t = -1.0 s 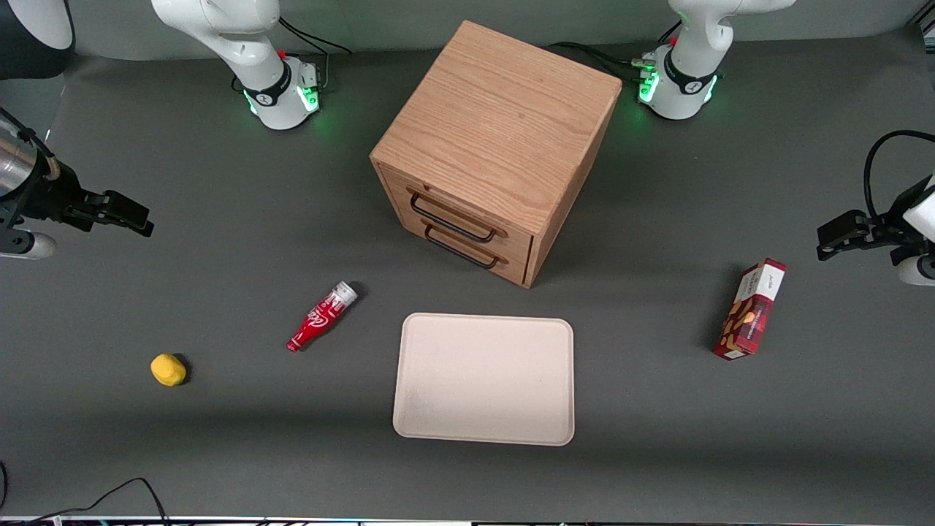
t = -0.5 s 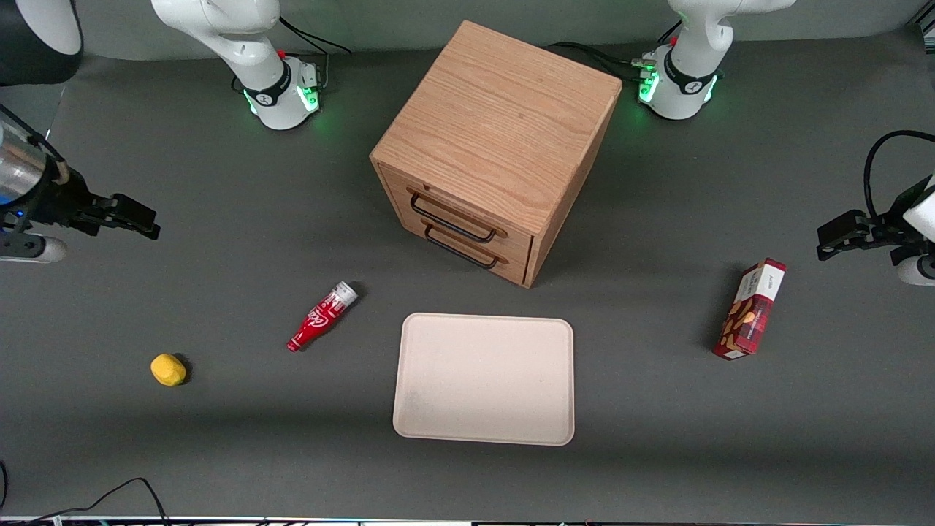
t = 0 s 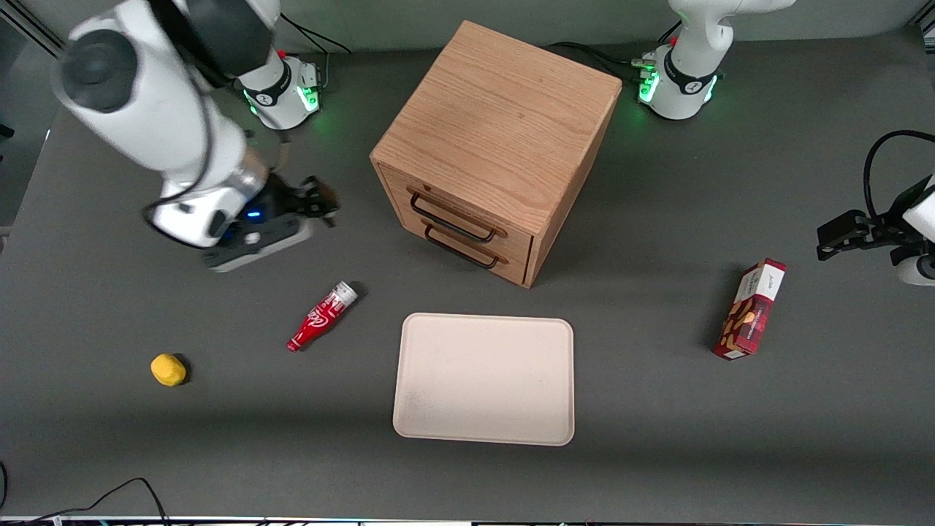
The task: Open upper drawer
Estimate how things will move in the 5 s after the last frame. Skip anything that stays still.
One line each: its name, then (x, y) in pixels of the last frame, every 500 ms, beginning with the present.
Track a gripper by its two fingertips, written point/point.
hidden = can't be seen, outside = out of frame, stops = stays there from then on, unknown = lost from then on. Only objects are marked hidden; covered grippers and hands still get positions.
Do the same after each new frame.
upper wooden drawer with black handle: (486, 153) (486, 153) (486, 153) (486, 153) (486, 153) (453, 215) (435, 245) (430, 256) (426, 262) stops
gripper: (280, 245)/(332, 223) (400, 241)/(436, 204) (426, 250)/(453, 210) (427, 261)/(454, 222) (428, 270)/(453, 232) (377, 326)/(406, 288) (351, 360)/(384, 322) (343, 365)/(378, 329) (328, 365)/(365, 328) (150, 349)/(206, 319) (123, 256)/(178, 253)

